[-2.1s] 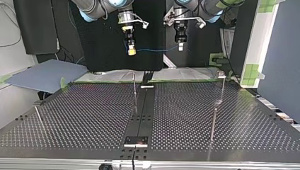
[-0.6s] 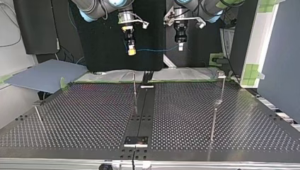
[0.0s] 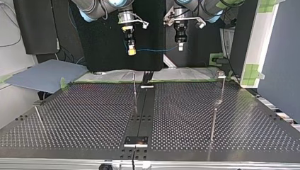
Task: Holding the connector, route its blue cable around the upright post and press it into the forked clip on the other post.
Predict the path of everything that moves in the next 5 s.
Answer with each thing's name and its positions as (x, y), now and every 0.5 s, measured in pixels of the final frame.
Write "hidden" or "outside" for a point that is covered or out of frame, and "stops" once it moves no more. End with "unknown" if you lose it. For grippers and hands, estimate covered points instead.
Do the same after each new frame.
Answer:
robot's right gripper: (134, 54) (134, 54) (134, 54) (134, 54) (134, 54) (134, 54) (134, 54) (134, 54) (134, 54) (136, 50) (136, 46)

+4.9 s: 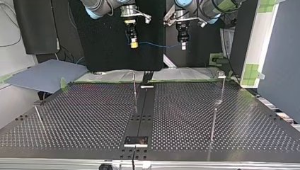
blue cable with connector: (164, 46) (163, 47) (164, 55) (165, 68) (174, 78) (189, 86) (204, 99) (204, 107) (205, 116) (205, 122) (204, 123)
robot's left gripper: (184, 48) (180, 48) (182, 60) (188, 74) (204, 83) (226, 95) (258, 110) (252, 116) (250, 127) (263, 133) (247, 129)
robot's right gripper: (136, 46) (137, 48) (137, 55) (133, 69) (136, 78) (147, 81) (150, 91) (151, 101) (150, 115) (153, 123) (156, 118)

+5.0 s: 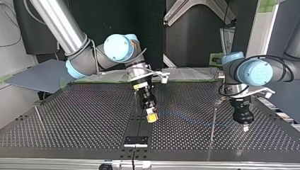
blue cable with connector: (204, 123) (201, 121) (197, 118) (194, 115) (190, 113) (185, 112) (182, 109) (182, 101) (180, 100) (178, 96) (179, 96)
robot's left gripper: (247, 129) (237, 124) (232, 124) (229, 124) (221, 122) stops
robot's right gripper: (156, 118) (158, 111) (154, 105) (152, 97) (144, 92) (133, 87) (122, 81) (116, 67) (112, 55) (112, 48) (113, 49)

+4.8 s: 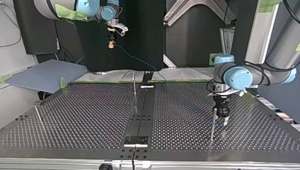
blue cable with connector: (178, 96) (180, 95) (182, 93) (183, 92) stops
robot's left gripper: (221, 121) (223, 121) (223, 121) (224, 119) (223, 117) (229, 118) (229, 112) (225, 97) (224, 84) (225, 77) (227, 70)
robot's right gripper: (113, 47) (113, 54) (112, 64) (110, 69) (109, 68) (109, 68) (110, 68) (110, 67) (111, 67) stops

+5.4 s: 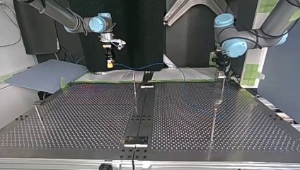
robot's left gripper: (224, 68) (228, 68) (228, 65) (239, 72) (248, 81) (257, 98) (260, 113) (239, 107) (226, 104) (226, 103) (233, 96)

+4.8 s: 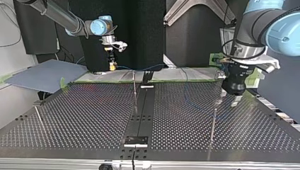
blue cable with connector: (186, 92) (186, 92) (186, 92) (186, 92) (186, 92) (186, 92) (185, 92) (185, 92) (187, 94) (192, 98) (195, 99)
robot's left gripper: (230, 99) (235, 93) (235, 92) (241, 95) (228, 100) (227, 107) (224, 112) (229, 118) (239, 131) (254, 158) (258, 164)

